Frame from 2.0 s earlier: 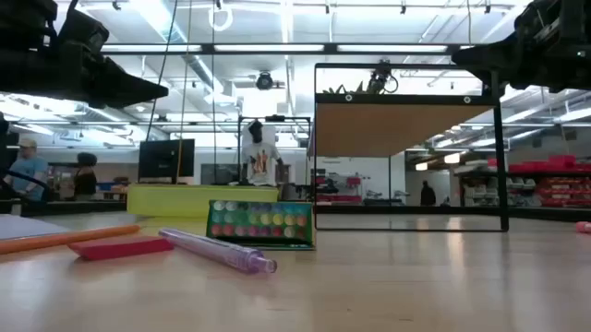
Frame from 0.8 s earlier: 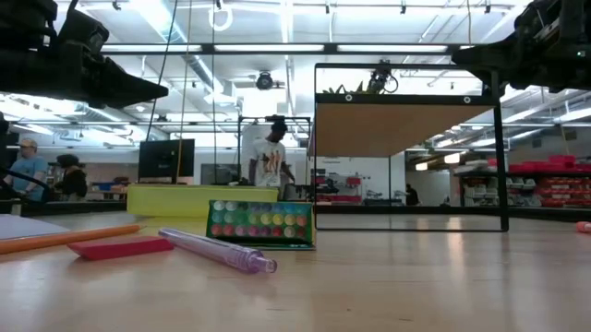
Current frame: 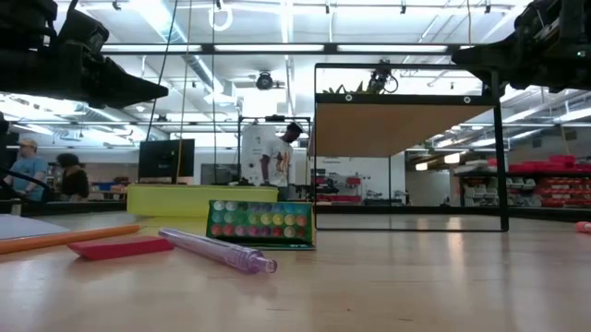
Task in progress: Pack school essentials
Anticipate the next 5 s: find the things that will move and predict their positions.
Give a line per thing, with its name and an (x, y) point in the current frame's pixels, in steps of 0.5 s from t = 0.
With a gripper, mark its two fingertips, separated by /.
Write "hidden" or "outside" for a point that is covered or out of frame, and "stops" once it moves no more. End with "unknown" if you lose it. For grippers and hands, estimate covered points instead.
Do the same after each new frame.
robot's right gripper: (452, 57)/(451, 58) (452, 57)/(451, 58) (452, 57)/(451, 58) (454, 34)/(453, 35) outside outside outside outside outside outside/(565, 6) outside

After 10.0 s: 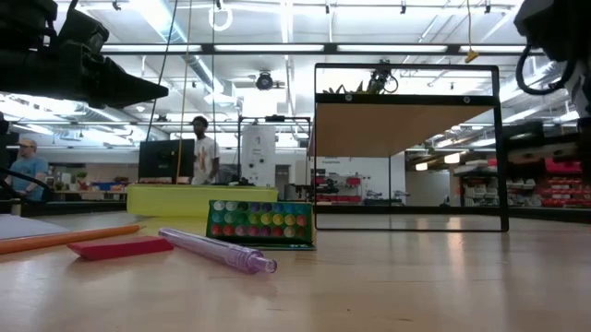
orange pencil with pink eraser cap: hidden hidden hidden hidden hidden (547, 43) (505, 37) (443, 30) (407, 25) (396, 19) (390, 10)
robot's left gripper: (167, 93)/(167, 93) (167, 94)/(167, 93) (167, 93)/(167, 93) (167, 93)/(167, 93) (167, 94)/(167, 91) (167, 86)/(167, 82) (166, 57)/(165, 51) (188, 45)/(188, 37) (238, 38)/(241, 23) (306, 17)/outside (350, 5)/outside
robot's right gripper: outside outside outside outside (588, 52)/(573, 59) (531, 23)/(519, 30) outside outside outside outside outside

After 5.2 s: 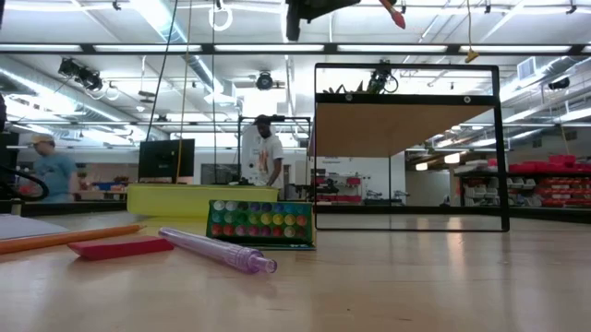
orange pencil with pink eraser cap: (387, 6) (386, 6) (386, 5) (385, 4) (376, 5) (329, 23) (277, 56) (235, 104) (227, 137) (201, 174) (190, 181)
robot's left gripper: outside outside outside outside outside outside (279, 58)/(280, 56) (241, 102)/(242, 101) (233, 140)/(233, 139) (204, 177)/(204, 177) (196, 181)/(195, 181)

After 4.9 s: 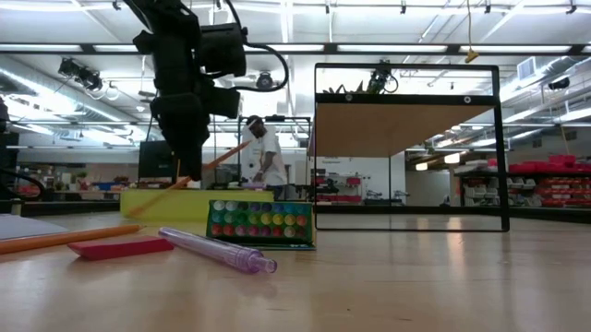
orange pencil with pink eraser cap: (189, 179) (195, 190) (195, 190) (195, 190) (194, 195) (193, 203) (189, 209) stops
robot's left gripper: (197, 180)/(196, 180) (197, 179)/(195, 179) (244, 165)/(244, 164) (249, 176)/(250, 176) (251, 199)/(251, 201) (234, 206)/(233, 207) (226, 208)/(225, 210) (224, 180)/(222, 181) (166, 179)/(154, 173) (122, 173)/(124, 164) (123, 202)/(139, 198)

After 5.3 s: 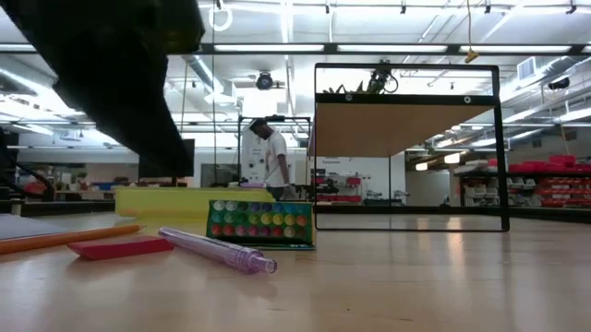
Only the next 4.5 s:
purple translucent pen: (218, 251) (229, 221) (234, 244) (235, 248) (235, 248) (236, 247) (241, 244) (240, 246) (240, 242) (246, 244)
robot's left gripper: (187, 175)/(189, 173) (179, 223)/(162, 228) (179, 205)/(162, 204) (190, 213)/(162, 217) (188, 218)/(165, 220) (165, 241)/(137, 245) (153, 254)/(146, 255) (164, 236)/(160, 236) (172, 225)/(164, 226) (209, 214)/(185, 218)

